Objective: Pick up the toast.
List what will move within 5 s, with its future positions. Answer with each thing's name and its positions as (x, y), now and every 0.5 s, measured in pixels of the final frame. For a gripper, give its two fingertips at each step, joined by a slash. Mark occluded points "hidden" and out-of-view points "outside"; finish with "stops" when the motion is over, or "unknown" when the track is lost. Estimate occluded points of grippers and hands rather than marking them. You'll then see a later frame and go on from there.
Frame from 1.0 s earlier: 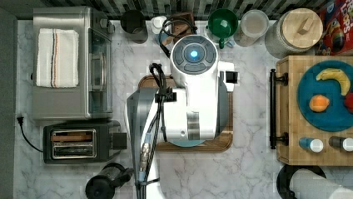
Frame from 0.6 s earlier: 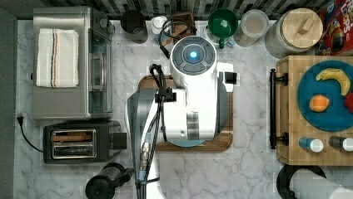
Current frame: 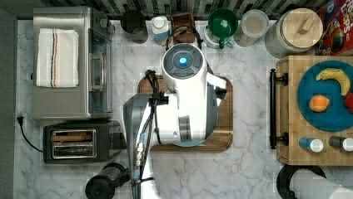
brown toast slice: (72, 137) (72, 137) (72, 137) hidden (72, 137) (72, 137) (72, 137) (72, 137) (72, 137) (66, 136) (58, 130)
gripper: (193, 100)/(190, 96) (169, 108)/(168, 103) (130, 118)/(128, 110) (87, 142)/(79, 117) (73, 154)/(67, 127) (77, 145)/(78, 118) (73, 149)/(76, 126) (74, 139)/(75, 131) (74, 138)/(75, 132) (66, 140)/(67, 134) (62, 131)/(62, 125)

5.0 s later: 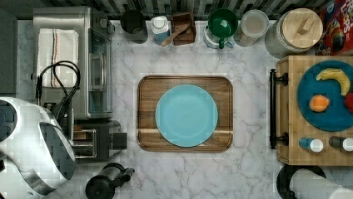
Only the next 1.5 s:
brown toast slice: (58, 130) hidden hidden (205, 107)
gripper: (62, 131)/(62, 125) (91, 114)/(91, 108) (167, 97)/(168, 92) (206, 106)/(207, 101)

